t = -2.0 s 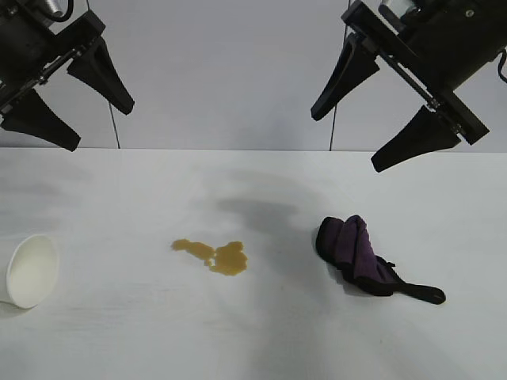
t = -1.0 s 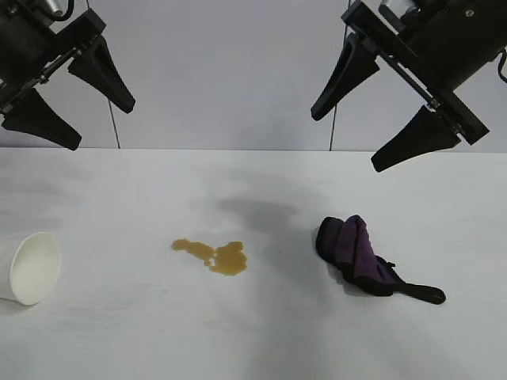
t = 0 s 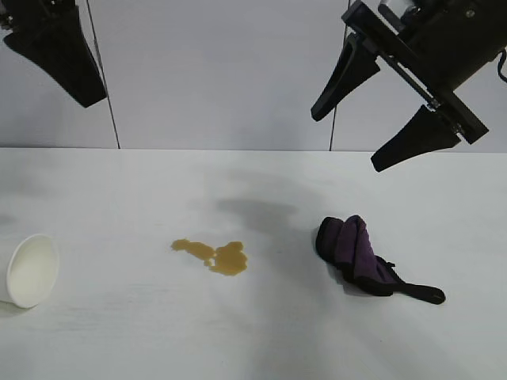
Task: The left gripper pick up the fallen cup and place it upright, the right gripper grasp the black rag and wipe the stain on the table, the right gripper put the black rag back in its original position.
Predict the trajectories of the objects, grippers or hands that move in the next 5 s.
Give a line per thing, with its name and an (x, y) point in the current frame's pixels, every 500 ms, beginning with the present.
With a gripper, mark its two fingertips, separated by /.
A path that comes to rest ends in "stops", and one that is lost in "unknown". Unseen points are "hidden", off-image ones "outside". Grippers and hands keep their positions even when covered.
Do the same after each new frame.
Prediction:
white paper cup: (24, 271) (25, 270) (25, 270) (24, 271) (24, 271) (25, 271) (24, 271) (24, 269) (59, 220) (138, 151) (109, 135)
robot's left gripper: (91, 89)/(90, 107) (70, 91)/(59, 119) (31, 162)/outside (34, 189)/outside (21, 224)/outside (38, 251)/outside (36, 270)/outside (38, 272)/(9, 299) (78, 218)/(61, 246) (168, 142)/(172, 165) (122, 122)/(133, 138)

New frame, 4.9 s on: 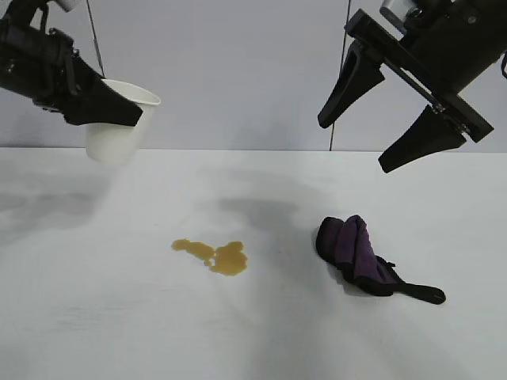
white paper cup: (120, 122) (101, 167) (105, 202) (108, 224) (108, 223) (113, 227) (112, 226) stops
robot's left gripper: (135, 110)/(145, 126) (111, 165)/(119, 186) (123, 210)/(128, 231) (124, 213)/(128, 237) (124, 214)/(128, 237) (120, 212)/(126, 243) (107, 204)/(122, 230) (81, 177)/(101, 192) outside/(23, 61) outside outside

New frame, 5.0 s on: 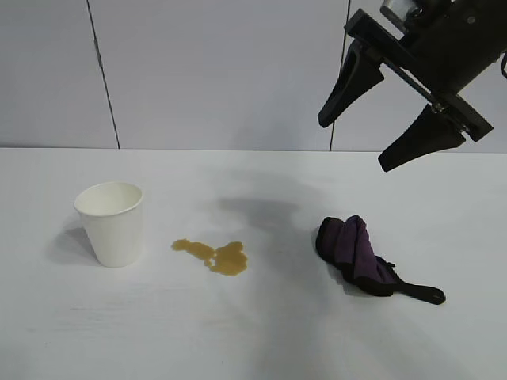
robot's right gripper: (336, 137)/(374, 163) (336, 137)/(374, 163) (336, 137)/(374, 163) (337, 137)/(374, 163) (337, 137)/(374, 163) (337, 137)/(374, 163) (348, 148)/(387, 171) (365, 163)/(405, 181) (387, 184)/(430, 195) (352, 215)/(392, 218) (341, 243)/(378, 243)

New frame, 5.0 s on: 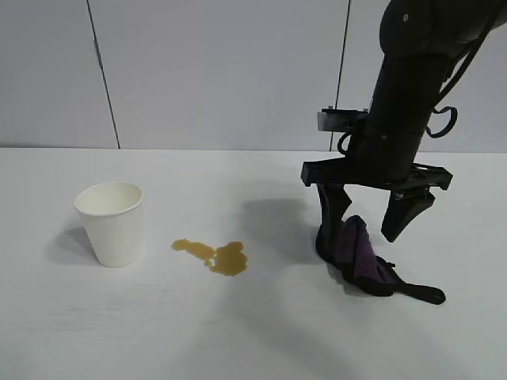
black and purple rag: (364, 260) (364, 260) (364, 260) (348, 234) (284, 222) (220, 217) (215, 257) (209, 267) (199, 254) (195, 255) (212, 256)
robot's right gripper: (341, 241)/(378, 241) (336, 238)/(370, 239) (336, 249)/(370, 248) (343, 219)/(348, 219) (274, 201)/(280, 201) (210, 194)/(216, 195) (204, 237)/(210, 238) (201, 248)/(207, 249) (191, 229)/(197, 230) (188, 233)/(194, 234) (195, 245)/(201, 246)

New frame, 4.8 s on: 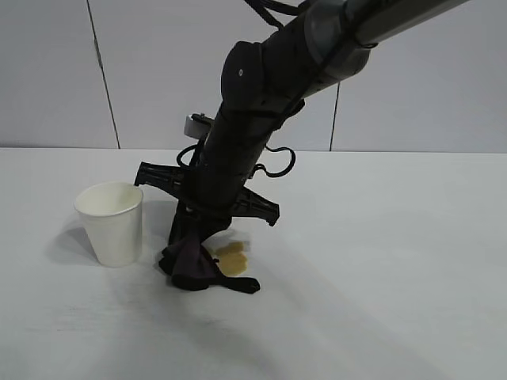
black and purple rag: (195, 256) (231, 256) (261, 256) (213, 262) (184, 255) (198, 257) (225, 258) (229, 250) (197, 233) (181, 221) (178, 226)
robot's right gripper: (186, 240)/(191, 242) (216, 238)/(221, 237) (243, 234)/(248, 233) (198, 245)/(204, 245) (168, 236)/(174, 237) (181, 238)/(187, 239) (218, 242)/(224, 241) (208, 233)/(214, 233) (189, 210)/(195, 211) (167, 192)/(172, 193) (168, 204)/(173, 205)

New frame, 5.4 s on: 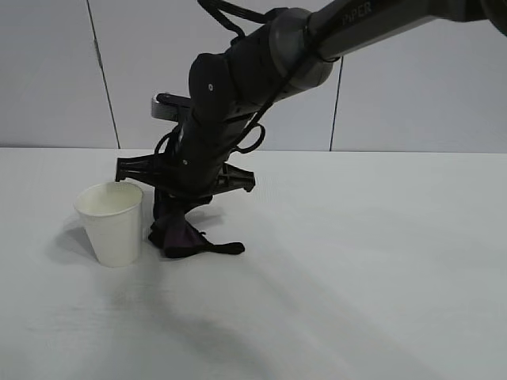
black and purple rag: (181, 231) (217, 227) (244, 240) (259, 257) (285, 260) (286, 264) stops
robot's right gripper: (170, 209)/(175, 209) (200, 203)/(205, 202) (226, 217)/(231, 216) (248, 238)/(254, 237) (249, 247)/(254, 246) (270, 245)/(276, 245) (246, 245)/(290, 242) (245, 90)/(294, 96) outside outside outside

